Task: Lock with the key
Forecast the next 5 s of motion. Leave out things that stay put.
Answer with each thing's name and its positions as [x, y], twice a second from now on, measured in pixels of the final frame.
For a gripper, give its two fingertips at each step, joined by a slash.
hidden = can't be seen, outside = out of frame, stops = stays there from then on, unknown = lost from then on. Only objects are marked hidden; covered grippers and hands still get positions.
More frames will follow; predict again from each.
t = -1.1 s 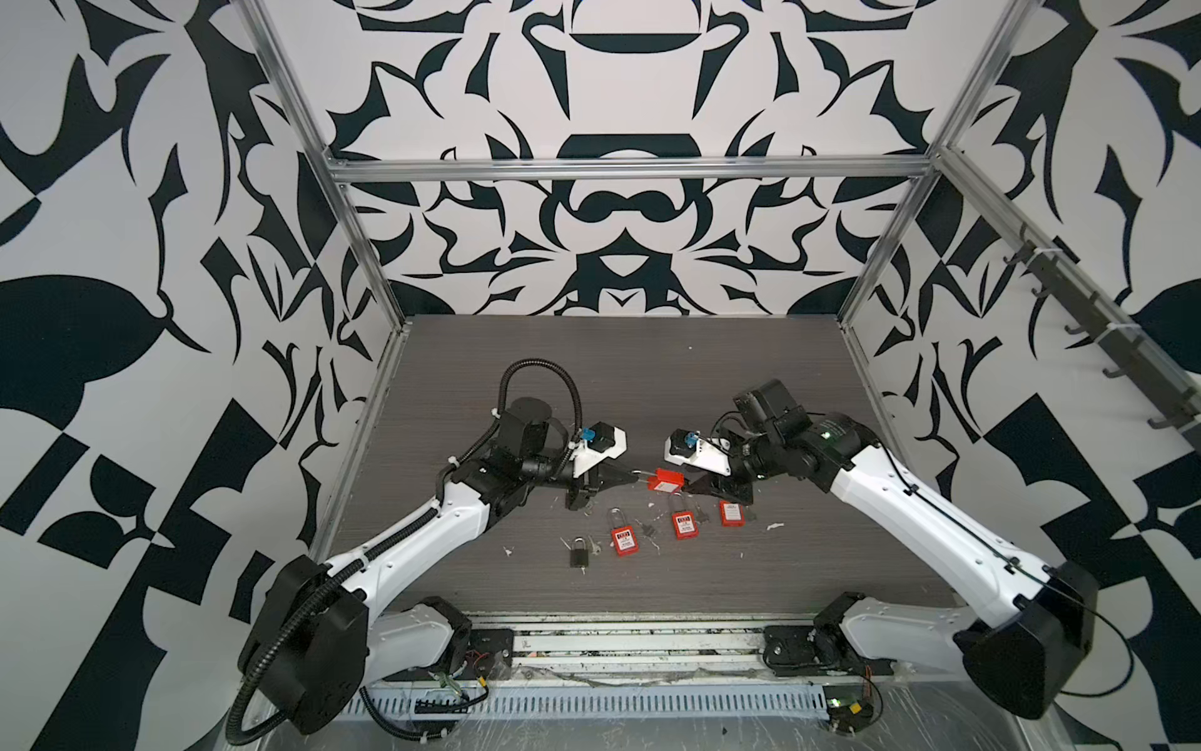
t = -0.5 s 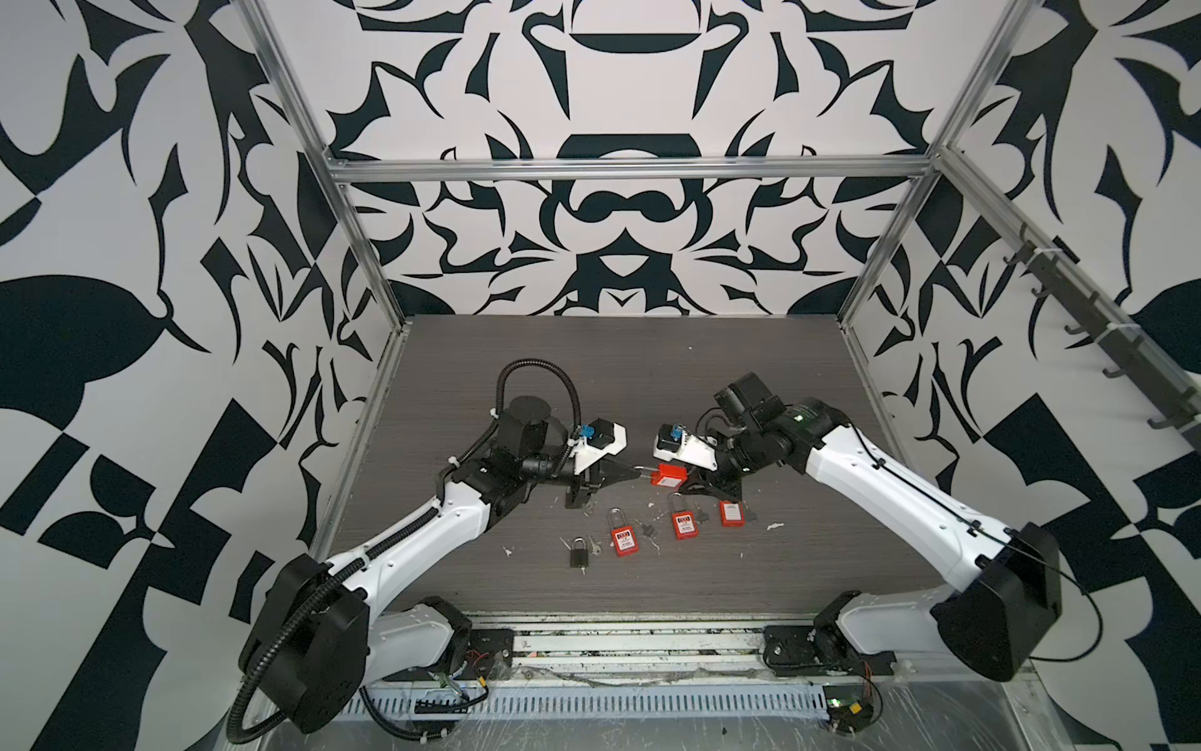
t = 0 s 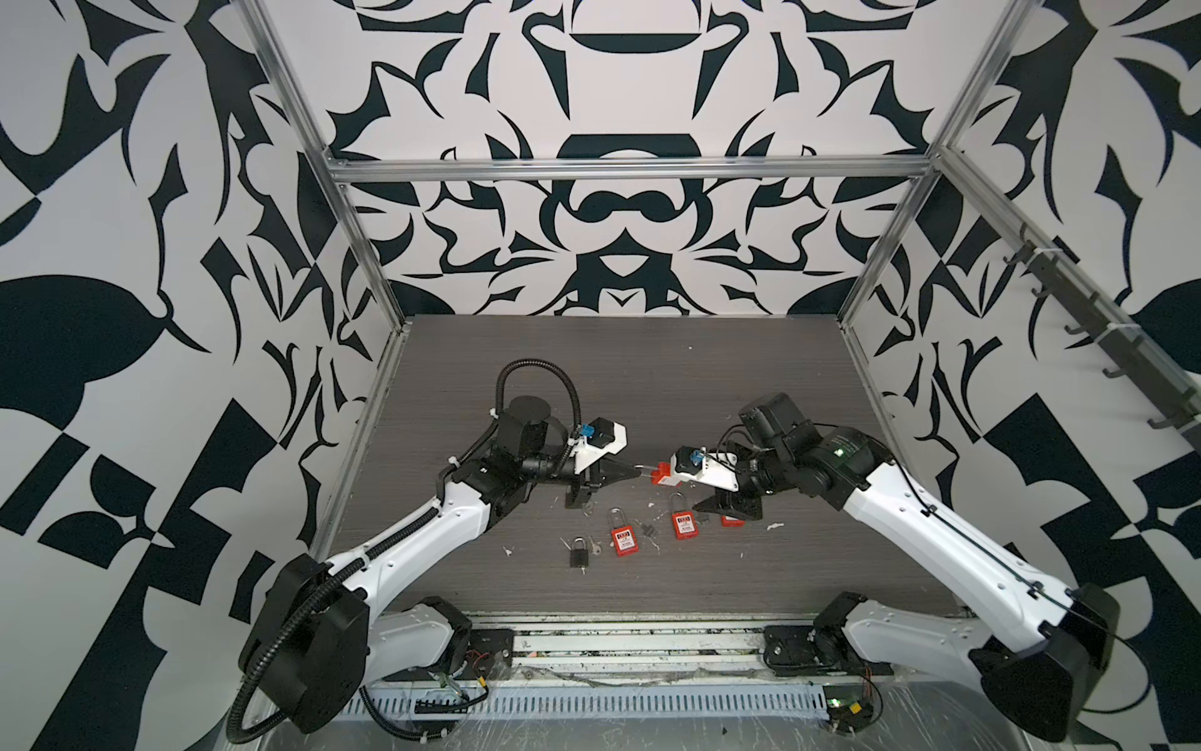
red padlock: [662, 473] [670, 483] [671, 484] [666, 483] [652, 474] [634, 482] [615, 490] stops
robot's left gripper: [640, 470]/[640, 471] [643, 479]/[643, 480] [645, 478]/[645, 480] [639, 480]/[639, 482] [632, 455]/[632, 456] [608, 461]/[608, 461] [603, 474]/[604, 475] [607, 475]/[607, 476] [607, 457]/[608, 468] [582, 401]/[591, 415] [545, 417]/[564, 432]
robot's right gripper: [695, 507]/[695, 479] [691, 494]/[691, 478] [692, 490]/[692, 488] [693, 494]/[693, 493] [715, 498]/[715, 497] [708, 462]/[708, 461] [698, 476]/[698, 475] [689, 469]/[690, 469] [678, 480]/[679, 480] [651, 489]/[652, 489] [630, 495]/[645, 492]

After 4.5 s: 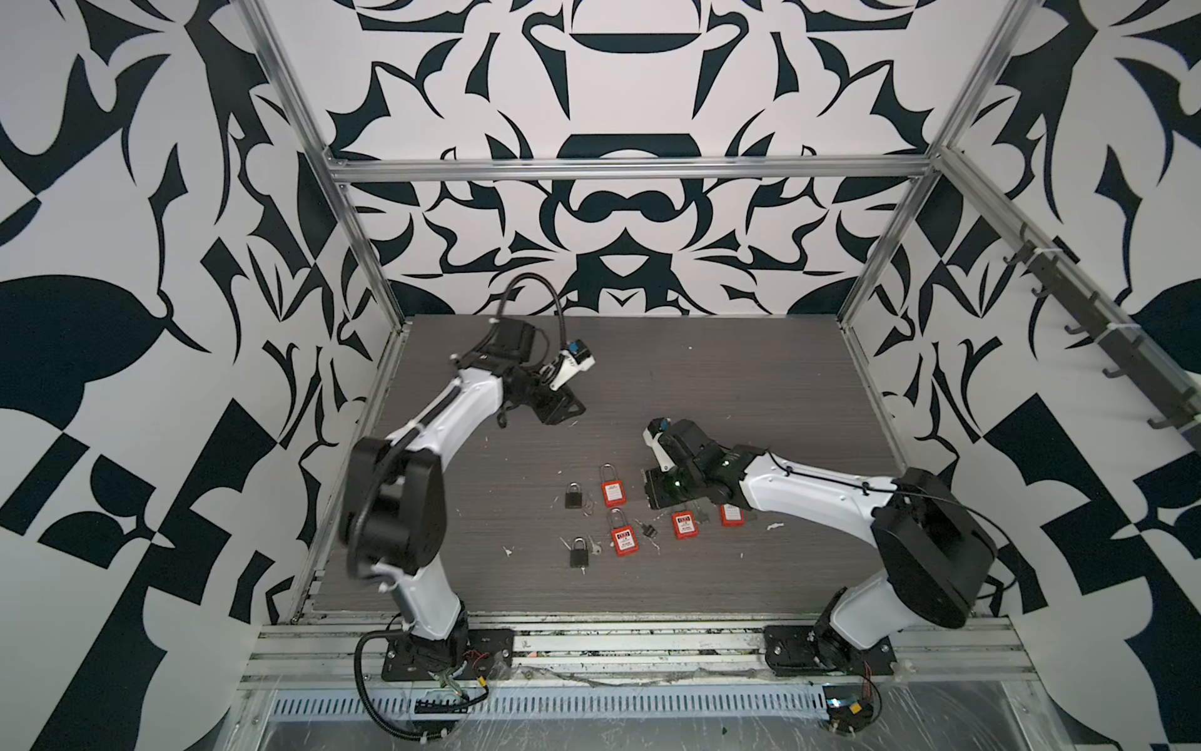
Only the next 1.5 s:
robot's left gripper: [575, 397]/[586, 411] [542, 418]/[561, 433] [471, 425]/[519, 432] [453, 443]/[498, 442]
robot's right gripper: [648, 489]/[649, 489] [629, 495]/[648, 491] [698, 435]/[745, 424] [748, 446]/[796, 442]

